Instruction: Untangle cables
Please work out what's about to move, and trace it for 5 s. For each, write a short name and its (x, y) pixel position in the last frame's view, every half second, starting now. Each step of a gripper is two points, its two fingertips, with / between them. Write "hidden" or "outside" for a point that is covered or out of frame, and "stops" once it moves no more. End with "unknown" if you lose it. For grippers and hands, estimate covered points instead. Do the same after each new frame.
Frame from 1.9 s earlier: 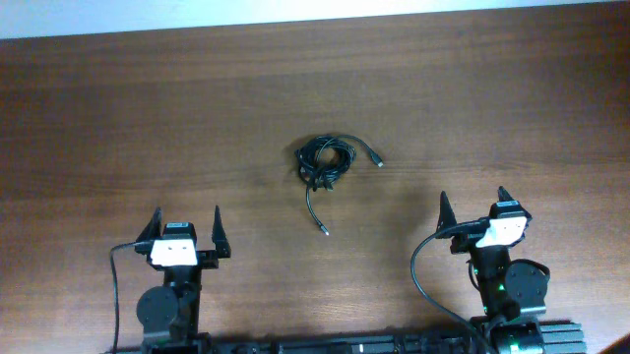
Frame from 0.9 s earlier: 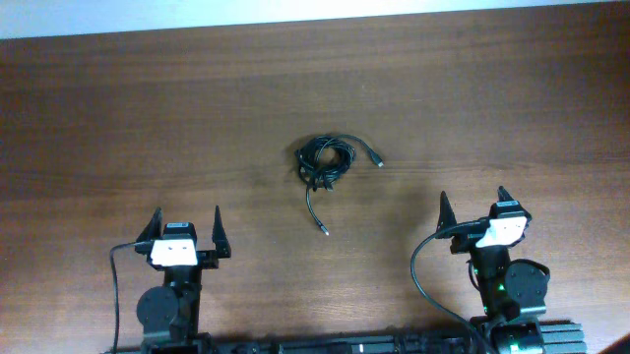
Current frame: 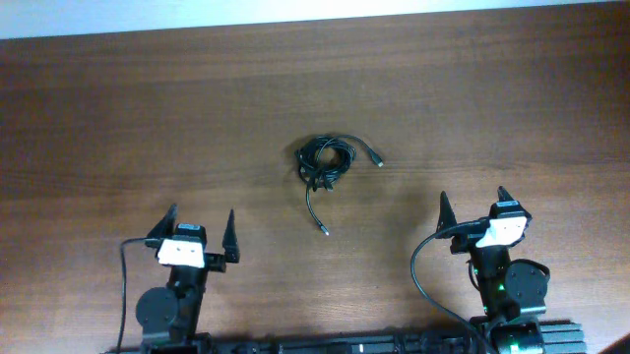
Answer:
short black cable: (327, 166) (327, 166) (327, 166) (327, 166) (327, 166) (322, 170) (297, 187) (282, 198) (284, 201) stops
long black cable bundle: (326, 163) (326, 163) (326, 163) (326, 163) (326, 163) (321, 167) (296, 184) (282, 195) (283, 198) stops
robot's left gripper: (178, 205)/(230, 211) (171, 214)/(229, 225) (198, 194)/(246, 204) (243, 159)/(289, 179) (288, 165)/(324, 179) (300, 162)/(312, 162) (251, 213)/(272, 191) (232, 186)/(265, 181) (256, 204)/(269, 203) (259, 205)/(269, 204) (252, 209)/(279, 207)

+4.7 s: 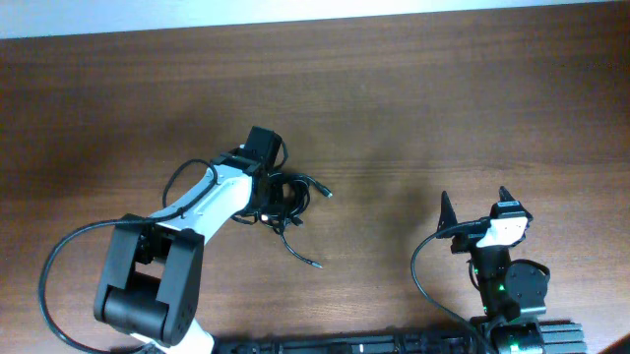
short black cable: (285, 204) (285, 204) (285, 202) (284, 194) (282, 185) (282, 188) (283, 192) (287, 193) (302, 202) (311, 207) (309, 205)
long black cable bundle: (285, 201) (285, 201) (284, 199) (282, 190) (280, 181) (281, 184) (283, 188) (288, 189) (304, 197) (313, 202) (312, 199)
robot's left gripper: (259, 206)/(272, 204) (253, 192)/(285, 189) (249, 180)/(271, 179) (256, 183)/(268, 182) (257, 192)/(257, 192) (253, 173)/(254, 173) (263, 176)/(263, 176) (264, 176)/(264, 176) (281, 182)/(281, 182) (291, 189)/(291, 189) (293, 186)/(293, 186)
robot's right gripper: (446, 193)/(498, 188) (446, 193)/(498, 188) (446, 193)/(498, 188) (446, 193)/(498, 188) (446, 193)/(498, 188) (435, 195)/(481, 189) (399, 228)/(414, 215) (388, 199)/(401, 207) (360, 188)/(369, 189) (360, 179)/(362, 178) (350, 180)/(350, 180)

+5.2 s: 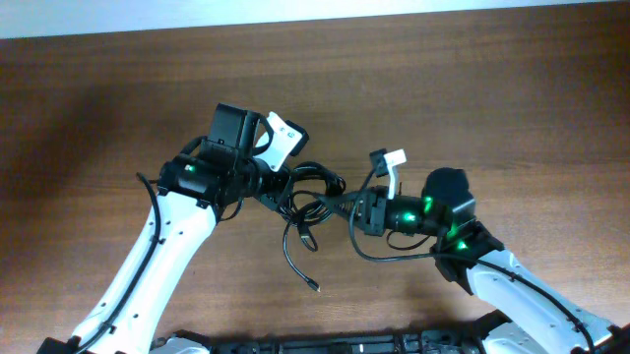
short black cable: (307, 204) (311, 204) (303, 194) (290, 177) (303, 178) (329, 189) (322, 189) (308, 190) (299, 194) (307, 195) (304, 187)
long black cable bundle: (311, 197) (313, 196) (303, 187) (288, 172) (303, 174) (327, 181) (320, 183) (306, 184) (298, 187) (310, 187) (317, 176)
robot's left gripper: (295, 178)/(295, 178) (301, 179)/(301, 179) (285, 165)/(285, 165) (269, 162)/(269, 162) (285, 160)/(285, 161) (311, 171)/(311, 171) (282, 160)/(282, 160) (298, 170)/(298, 170) (266, 164)/(266, 164) (302, 179)/(302, 179) (320, 181)/(320, 181)
robot's right gripper: (329, 202)/(329, 201) (318, 194)/(319, 194) (336, 181)/(354, 182) (307, 219)/(328, 202) (309, 213)/(310, 212) (325, 186)/(326, 185) (356, 166)/(367, 165) (334, 180)/(338, 183) (325, 168)/(334, 170) (317, 166)/(324, 174) (321, 168)/(322, 169)

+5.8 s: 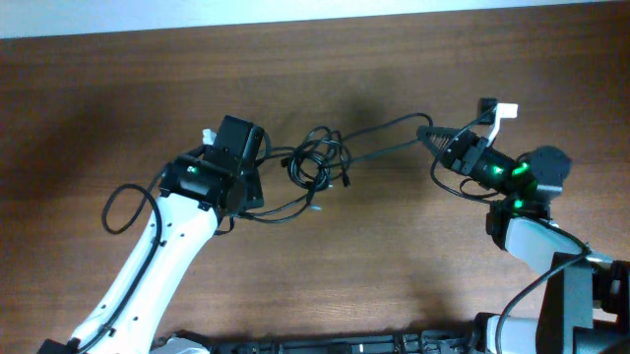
short black cable: (300, 175) (289, 179) (292, 183) (318, 187) (343, 191) (336, 185) (334, 182) (328, 179) (324, 178) stops
long black cable bundle: (329, 159) (316, 167) (315, 172) (331, 175) (348, 177) (342, 175) (337, 173) (334, 169) (337, 163) stops
robot's left gripper: (236, 195)/(236, 195) (224, 191)/(224, 191) (223, 178)/(223, 178) (230, 173)/(280, 172) (315, 196)/(347, 224) (235, 161)/(283, 163) (217, 171)/(265, 161) (217, 186)/(265, 177) (226, 187)/(272, 178) (226, 185)/(273, 176) (283, 163)/(294, 171)
robot's right gripper: (420, 130)/(420, 130) (424, 153)/(424, 153) (439, 154)/(447, 164) (422, 161)/(431, 173) (377, 159)/(383, 156) (338, 173)/(353, 174) (311, 160)/(326, 161) (309, 146)/(309, 146) (314, 159)/(314, 159) (408, 197)/(441, 210) (406, 195)/(439, 211)

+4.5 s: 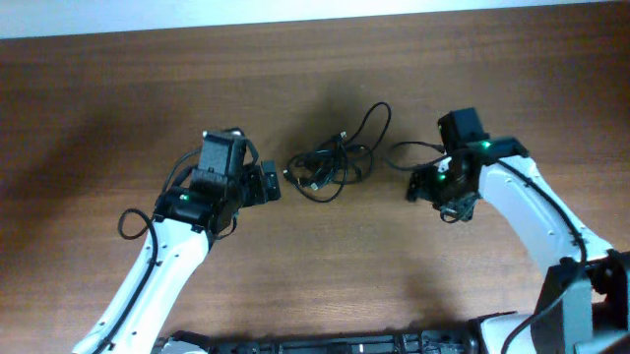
short black cable: (321, 175) (321, 175) (321, 173) (316, 176) (306, 183) (305, 183) (282, 183) (243, 189) (230, 189) (178, 153) (61, 71)
long black cable bundle: (341, 159) (341, 159) (341, 159) (334, 166) (326, 178) (333, 177) (339, 174) (362, 169) (418, 167) (459, 178) (457, 178)
robot's left gripper: (226, 185)/(273, 176) (283, 163)/(294, 171) (286, 160)/(296, 167) (287, 164)/(287, 164) (286, 174)/(286, 174) (285, 184)/(285, 184) (254, 187)/(254, 187) (197, 184)/(197, 184) (193, 188)/(193, 188) (178, 172)/(178, 172) (39, 89)/(39, 89)
robot's right gripper: (408, 197)/(441, 210) (406, 195)/(439, 211) (406, 193)/(439, 209) (389, 195)/(420, 206) (306, 184)/(334, 179) (304, 187)/(338, 187) (311, 180)/(349, 181) (323, 169)/(362, 176) (415, 166)/(446, 190) (440, 158)/(469, 174) (427, 166)/(459, 173)

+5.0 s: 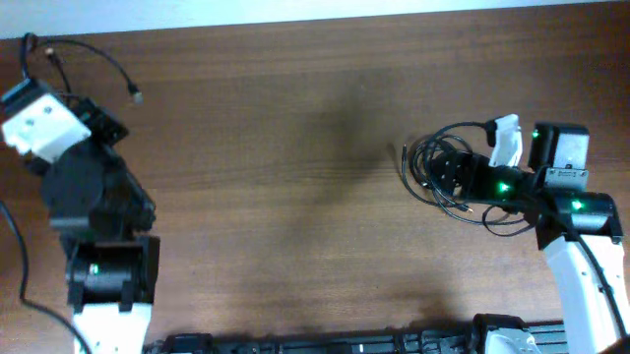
short black cable: (61, 71) (62, 140) (69, 138) stops
robot's left gripper: (39, 89)/(39, 89) (60, 156)/(85, 133) (43, 155)/(86, 118) (50, 178)/(95, 140) (64, 193)/(108, 155) (138, 186)/(180, 164) (240, 169)/(282, 168) (235, 168)/(278, 166) (233, 163)/(277, 161) (232, 168)/(276, 166) (232, 168)/(276, 166)
robot's right gripper: (427, 166)/(459, 173) (380, 190)/(415, 184) (370, 197)/(407, 196) (369, 199)/(407, 199) (369, 199)/(407, 199) (369, 199)/(407, 199) (369, 199)/(407, 199) (369, 199)/(407, 199) (369, 199)/(407, 199) (414, 132)/(453, 140) (438, 162)/(461, 170)

